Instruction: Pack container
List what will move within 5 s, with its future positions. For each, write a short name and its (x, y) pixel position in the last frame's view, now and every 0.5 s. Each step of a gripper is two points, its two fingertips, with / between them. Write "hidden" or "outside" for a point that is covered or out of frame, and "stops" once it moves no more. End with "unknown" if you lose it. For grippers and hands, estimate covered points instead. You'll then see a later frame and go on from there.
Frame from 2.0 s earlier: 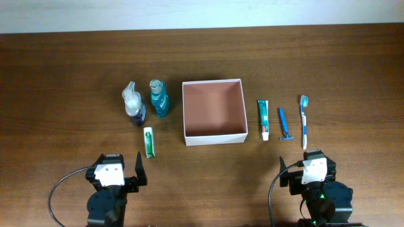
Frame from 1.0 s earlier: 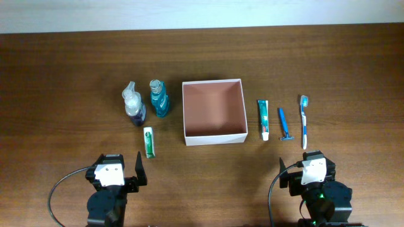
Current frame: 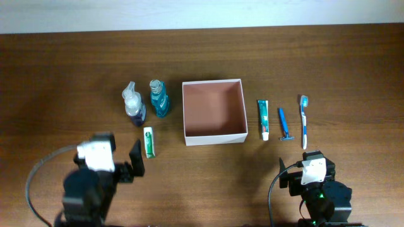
clear pump bottle with dark liquid: (134, 105) (134, 105) (134, 105) (134, 105) (132, 105) (122, 101) (158, 98) (208, 94) (230, 95) stops
robot's left gripper: (102, 145)/(138, 143) (103, 95)/(140, 98) (107, 90)/(140, 93) (118, 99)/(140, 101) (124, 100)/(136, 101) (117, 100)/(130, 102) (128, 85)/(146, 87) (211, 78)/(226, 82) (225, 85)/(238, 88) (221, 90)/(241, 95) (174, 82)/(202, 88)

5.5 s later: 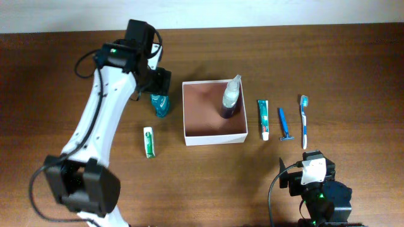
teal mouthwash bottle: (159, 98) (158, 98) (155, 98) (182, 87) (206, 93) (211, 97) stops
robot's left gripper: (140, 84)/(165, 88) (154, 94)/(165, 96) (151, 94)/(162, 96) (174, 83)/(186, 87) (200, 90)/(211, 91) (205, 94)/(218, 96) (184, 90)/(215, 96) (133, 114)/(166, 115) (141, 145)/(162, 144) (145, 150)/(150, 150) (196, 127)/(200, 132)

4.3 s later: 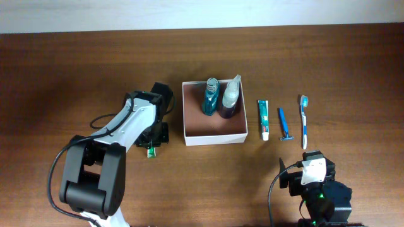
small green and white box: (150, 143) hidden hidden hidden (213, 119) stops
robot's left gripper: (150, 147)/(152, 147) (158, 123)/(163, 124) (216, 125)/(217, 131) (207, 114)/(208, 120) (180, 105)/(198, 132) (62, 119)/(99, 111) (58, 119)/(93, 108) stops
robot's right gripper: (280, 160)/(312, 154) (280, 160)/(312, 154) (280, 160)/(312, 154) (280, 160)/(312, 154) (280, 160)/(312, 154) (280, 160)/(312, 154) (280, 160)/(312, 154) (280, 160)/(312, 154) (259, 164)/(284, 153) (273, 137)/(302, 137) (260, 120)/(285, 125)

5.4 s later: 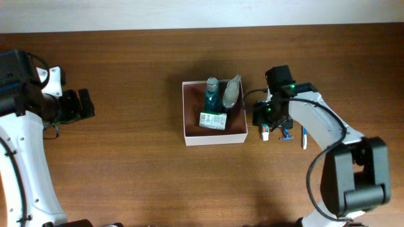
teal toothpaste tube: (264, 120) (264, 121) (265, 122) (278, 111) (226, 117) (206, 130) hidden hidden hidden hidden hidden
blue razor: (284, 124) (284, 124) (284, 124) (284, 124) hidden (284, 124) (284, 124) (284, 124) (284, 124) (273, 121) (249, 117)
robot's right gripper: (255, 122)/(275, 124) (258, 126)/(269, 127) (262, 133)/(266, 133) (276, 122)/(276, 122) (230, 135)/(230, 135) (222, 138)/(222, 134) (224, 135)/(229, 125) (272, 110)/(290, 113) (275, 127)/(289, 130) (282, 134)/(283, 134) (266, 122)/(266, 122)

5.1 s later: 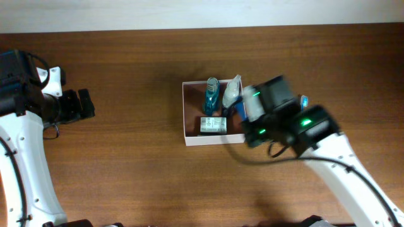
blue razor: (244, 116) (216, 125) hidden hidden hidden hidden hidden hidden hidden hidden hidden
blue and white toothbrush: (304, 122) (304, 122) (304, 122) (304, 122) (304, 122) (305, 123) (275, 123) (237, 123) (216, 121) (217, 117) (217, 117)
robot's right gripper: (248, 129)/(248, 129) (217, 127)/(217, 126) (230, 116)/(258, 97) (293, 101)/(321, 108) (294, 117)/(310, 122) (301, 123)/(303, 123) (295, 113)/(295, 113) (230, 132)/(230, 132) (220, 123)/(222, 113) (226, 128)/(252, 104) (273, 135)/(313, 121)

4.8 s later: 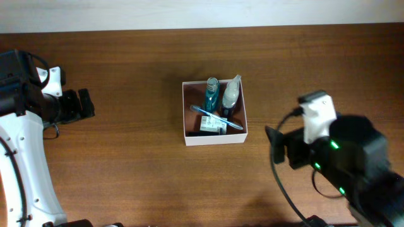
robot's left gripper: (58, 119)/(93, 108) (58, 119)/(93, 108) (58, 119)/(93, 108) (58, 119)/(93, 108) (58, 119)/(93, 108) (57, 119)/(93, 108) (73, 118)/(114, 116) (106, 152)/(140, 155) (117, 155)/(149, 160) stops
robot's right gripper: (266, 130)/(304, 115) (280, 140)/(320, 127) (297, 148)/(334, 147) (277, 162)/(308, 160) stops

